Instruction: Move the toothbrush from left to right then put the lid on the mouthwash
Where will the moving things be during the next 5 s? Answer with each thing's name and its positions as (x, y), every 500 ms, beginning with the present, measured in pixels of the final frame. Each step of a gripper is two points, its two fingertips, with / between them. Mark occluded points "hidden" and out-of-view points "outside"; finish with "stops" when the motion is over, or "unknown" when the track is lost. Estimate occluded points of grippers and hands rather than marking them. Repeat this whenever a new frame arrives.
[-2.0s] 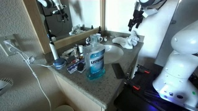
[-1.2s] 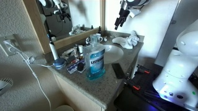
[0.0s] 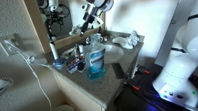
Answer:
white electric toothbrush: (54, 49) (54, 49) (54, 49) (54, 49) (54, 49) (54, 49) (54, 49) (54, 49) (53, 48) (57, 44) (64, 38)
gripper: (82, 34)/(81, 36) (73, 37)/(72, 40) (62, 39)/(62, 41) (58, 41)/(58, 44) (56, 43)/(56, 46) (53, 45)/(53, 48) (50, 46)/(50, 47) (50, 46)/(50, 47) (49, 45)/(49, 46) (46, 40)/(46, 41) (49, 34)/(49, 36)

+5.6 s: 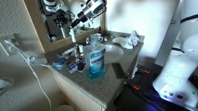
white electric toothbrush: (72, 32) (87, 27) (98, 23) (105, 20) (112, 22) (111, 29) (109, 32) stops
gripper: (69, 28)/(69, 29) (87, 24)/(86, 25) (98, 18)/(96, 19) (105, 17)/(103, 18) (111, 20)/(110, 20) (111, 26)/(109, 27) (109, 30)/(107, 30) (109, 30)/(107, 31) (110, 29)/(106, 30) stops

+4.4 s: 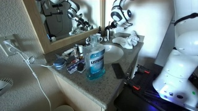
gripper: (111, 29)/(106, 30) (111, 28)/(106, 30) (113, 28)/(108, 30) (116, 29)/(110, 31) (111, 32)/(106, 34) (103, 38)/(100, 41) (101, 38)/(102, 41) (95, 18)/(98, 20) (80, 7)/(85, 9) (75, 17)/(80, 19) (73, 24)/(78, 27)

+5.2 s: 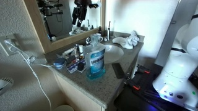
gripper: (73, 24)/(78, 27) (73, 27)/(78, 30) (73, 35)/(78, 37) (75, 43)/(81, 46) (75, 50)/(81, 53) (76, 54)/(82, 57) (77, 57)/(83, 60) (78, 60)/(84, 63) (78, 62)/(84, 65) (79, 63)/(85, 66) (79, 63)/(84, 67)

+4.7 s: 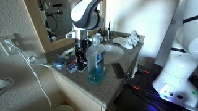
black bottle cap: (81, 67) (81, 67) (81, 67) (79, 63) (75, 57) (72, 52) (67, 37) (68, 23) (77, 24) (83, 27) (89, 30)
gripper: (79, 63)/(84, 67) (79, 64)/(84, 67) (80, 65)/(82, 67) (78, 65)/(81, 67) (75, 60)/(78, 63) (70, 49)/(73, 52) (64, 34)/(67, 36) (66, 17)/(69, 19) (75, 20)/(77, 20) (88, 24)/(90, 24) (94, 27)/(96, 27)

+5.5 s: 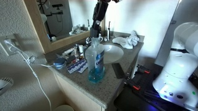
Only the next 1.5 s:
black bottle cap: (95, 32) (95, 33) (95, 35) (95, 39)
gripper: (93, 29)/(95, 30) (93, 30)/(95, 30) (92, 29)/(96, 30) (91, 24)/(96, 25)

